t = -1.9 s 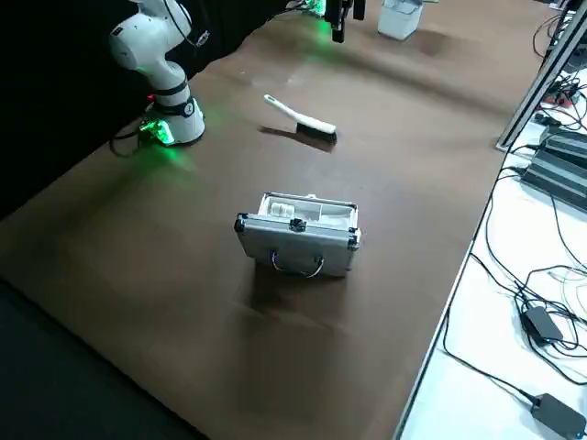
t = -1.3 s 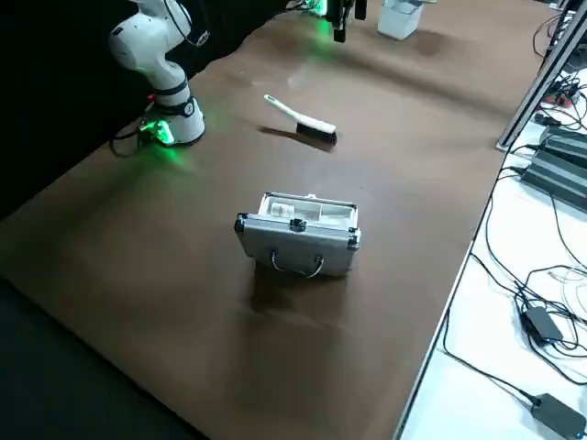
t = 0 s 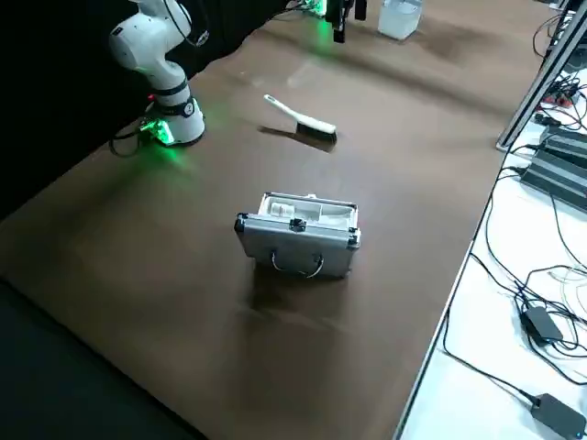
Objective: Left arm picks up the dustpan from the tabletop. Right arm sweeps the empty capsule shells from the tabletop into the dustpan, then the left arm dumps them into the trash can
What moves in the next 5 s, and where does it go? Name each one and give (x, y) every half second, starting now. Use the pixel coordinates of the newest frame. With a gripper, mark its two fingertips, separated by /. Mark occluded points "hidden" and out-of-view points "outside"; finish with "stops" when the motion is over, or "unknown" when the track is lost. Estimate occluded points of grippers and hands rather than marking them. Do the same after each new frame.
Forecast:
pale green dustpan: hidden hidden hidden (463, 4) (462, 15) (461, 21) stops
robot's left gripper: outside outside outside outside outside (480, 1)/outside outside outside outside outside outside

